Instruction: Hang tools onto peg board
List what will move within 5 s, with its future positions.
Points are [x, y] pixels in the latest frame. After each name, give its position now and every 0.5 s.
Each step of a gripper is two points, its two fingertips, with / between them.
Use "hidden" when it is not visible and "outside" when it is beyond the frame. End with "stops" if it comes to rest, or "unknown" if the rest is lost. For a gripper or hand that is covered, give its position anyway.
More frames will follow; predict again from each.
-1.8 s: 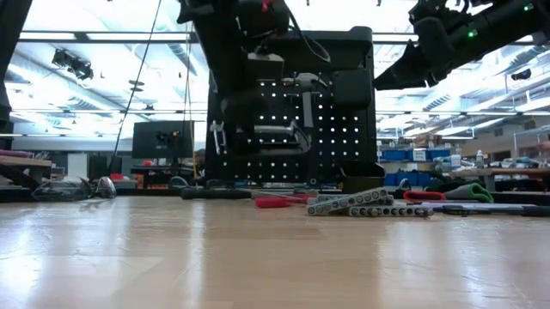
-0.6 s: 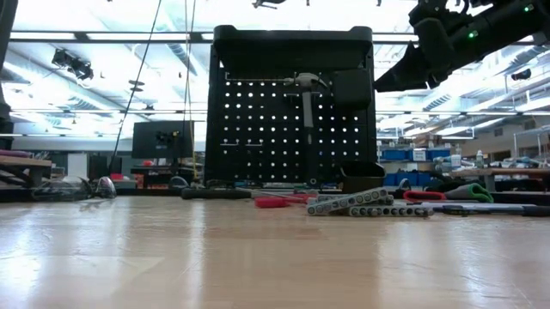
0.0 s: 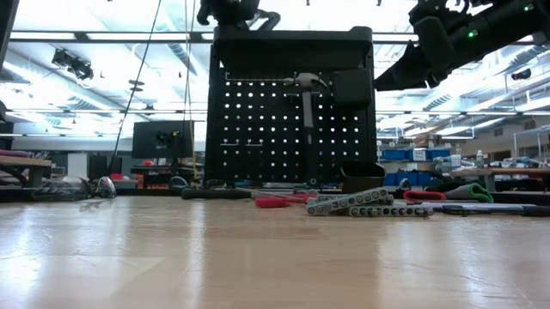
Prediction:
claw hammer with black grip: [245, 194] [245, 194] [245, 194] [245, 194] [245, 194] [244, 194] [240, 195] [252, 182] [266, 170] [272, 164] [281, 161]
red T-handle hex key: [279, 196] [279, 196] [279, 196] [279, 196] [279, 196] [279, 196] [279, 196] [261, 197] [249, 197] stops
red T-handle hex key: [288, 200] [288, 200] [288, 200] [288, 200] [288, 200] [288, 200] [288, 200] [281, 200] [277, 200] stops
red T-handle hex key: [280, 203] [280, 203] [280, 203] [280, 203] [280, 203] [280, 203] [280, 203] [274, 204] [269, 206] stops
gray screwdriver bit holder: [347, 202] [347, 202] [347, 202] [347, 202] [347, 202] [347, 202] [347, 202] [354, 204] [361, 206] stops
gray screwdriver bit holder: [391, 211] [391, 211] [391, 211] [391, 211] [391, 211] [391, 211] [391, 211] [409, 213] [423, 215] stops
gray screwdriver bit holder: [355, 200] [355, 200] [355, 200] [355, 200] [355, 200] [355, 200] [355, 200] [362, 201] [368, 201] stops
robot's left gripper: [247, 31]/[248, 31] [247, 23]/[258, 22] outside/[295, 1] [266, 100]/[267, 104] [256, 143]/[258, 145] [246, 183]/[250, 185] [214, 198]/[215, 198] [198, 201]/[196, 204] [225, 159]/[222, 163] [232, 152]/[230, 158] [245, 145]/[244, 151]
robot's right gripper: [374, 86]/[376, 89] [373, 85]/[376, 88] [375, 88]/[377, 91] [375, 88]/[377, 91] [374, 87]/[377, 90] [372, 94]/[375, 96] [366, 99]/[369, 101] [362, 90]/[365, 93] [364, 97]/[365, 101] [355, 141]/[358, 144] [344, 157]/[351, 157]

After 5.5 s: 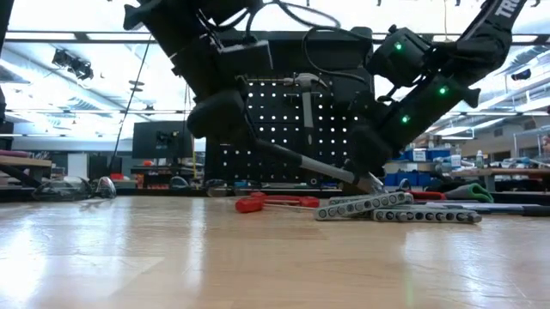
claw hammer with black grip: [290, 158] [295, 151] [298, 144] [292, 134] [291, 128] [292, 116] [293, 109] [293, 104] [296, 103] [301, 111] [306, 118]
robot's left gripper: [256, 143]/[256, 148] [271, 133]/[282, 137] [293, 141]/[305, 140] [297, 148]/[305, 148] [301, 142]/[305, 143] [300, 131]/[306, 132] [285, 88]/[292, 87] [296, 96]/[304, 93] [302, 106]/[308, 103] [304, 115]/[311, 112] [301, 133]/[313, 129]
robot's right gripper: [344, 176]/[346, 175] [345, 156]/[346, 155] [341, 142]/[341, 141] [337, 128]/[338, 127] [335, 108]/[338, 102] [357, 49]/[366, 43] [387, 50]/[397, 45] [382, 79]/[392, 75] stops

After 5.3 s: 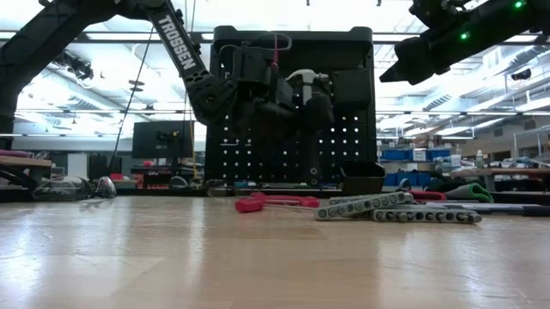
robot's left gripper: [308, 136]/[320, 132] [306, 146]/[321, 143] [286, 148]/[308, 146] [273, 131]/[291, 131] [237, 170]/[245, 173] [226, 177]/[231, 178] [225, 200]/[230, 203] [226, 207]/[226, 207] [246, 152]/[246, 152] [245, 182]/[247, 183] [231, 210]/[237, 211]
robot's right gripper: [381, 80]/[390, 76] [381, 80]/[390, 76] [380, 80]/[388, 76] [377, 81]/[383, 78] [369, 83]/[371, 82] [369, 87]/[371, 86] [369, 86]/[371, 84] [368, 85]/[371, 84] [370, 88]/[372, 87] [367, 82]/[369, 82] [368, 84]/[369, 83]

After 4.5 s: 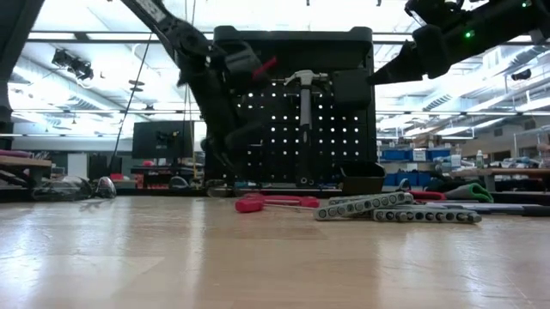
red T-handle hex key: [245, 198] [245, 198] [261, 177] [291, 111] [303, 93] [308, 90] [312, 88] [313, 89] [314, 89] [312, 89] [282, 85]
robot's left gripper: [245, 182]/[247, 183] [231, 210]/[237, 211] [262, 174]/[262, 174] [296, 110]/[296, 110] [308, 87]/[308, 87] [317, 83]/[317, 83] [309, 88]/[312, 89] [290, 109]/[297, 113] [293, 109]/[300, 114] [298, 113]/[298, 113] [259, 141]/[259, 141]
robot's right gripper: [367, 82]/[369, 82] [368, 84]/[369, 83] [367, 85]/[368, 86] [343, 81]/[344, 90] [328, 85]/[333, 93] [324, 72]/[326, 76] [324, 74]/[325, 77] [324, 76]/[325, 78] [324, 78]/[325, 80] [324, 76]/[326, 79] [341, 84]/[346, 88]

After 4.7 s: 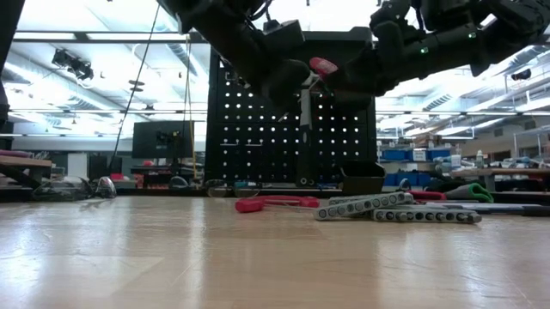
red T-handle hex key: [312, 88] [262, 83] [231, 79] [228, 77] [228, 79] [227, 79] [226, 79] [228, 79] [234, 84] [237, 83] [233, 76]
robot's left gripper: [298, 113]/[298, 113] [245, 117]/[245, 117] [240, 89]/[240, 89] [235, 88]/[235, 88] [236, 94]/[236, 94] [236, 88]/[236, 88] [234, 91]/[234, 91] [237, 88]/[237, 88] [244, 100]/[244, 100] [247, 98]/[247, 98] [245, 95]/[245, 95]
robot's right gripper: [326, 80]/[328, 85] [341, 87]/[347, 91] [328, 97]/[334, 101] [328, 98]/[333, 101] [327, 94]/[332, 97] [330, 102]/[334, 104] [327, 92]/[331, 95] [326, 90]/[331, 92] [326, 87]/[330, 90] [329, 95]/[332, 98] [331, 97]/[334, 100]

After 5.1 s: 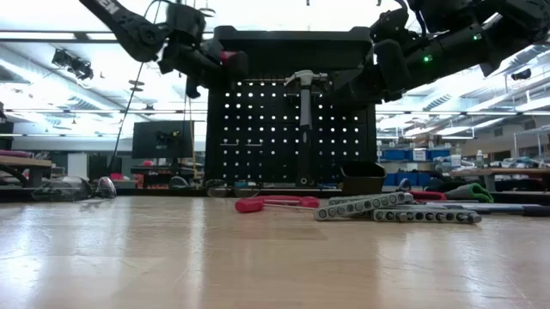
red T-handle hex key: [231, 74] [227, 77] [231, 82] [232, 86] [232, 90] [234, 91] [234, 91] [234, 91] hidden hidden hidden
red T-handle hex key: [293, 202] [293, 202] [293, 202] [293, 202] [293, 202] [293, 202] [293, 202] [291, 199] [297, 183] [304, 163] [261, 106]
robot's left gripper: [241, 90]/[241, 90] [234, 93]/[234, 93] [241, 96]/[241, 96] [238, 105]/[238, 105] [233, 111]/[240, 108] [203, 113]/[213, 110] [230, 146]/[237, 137] [255, 193]/[260, 191] [259, 211]/[259, 211] [272, 167]/[272, 167] [229, 98]/[229, 98]
robot's right gripper: [331, 98]/[335, 101] [329, 91]/[333, 95] [327, 87]/[332, 91] [328, 87]/[332, 91] [328, 87]/[332, 91] [330, 96]/[334, 98] [338, 114]/[339, 117] [336, 114]/[337, 117] [337, 116]/[338, 119] [341, 125]/[343, 126] [342, 110]/[348, 111]

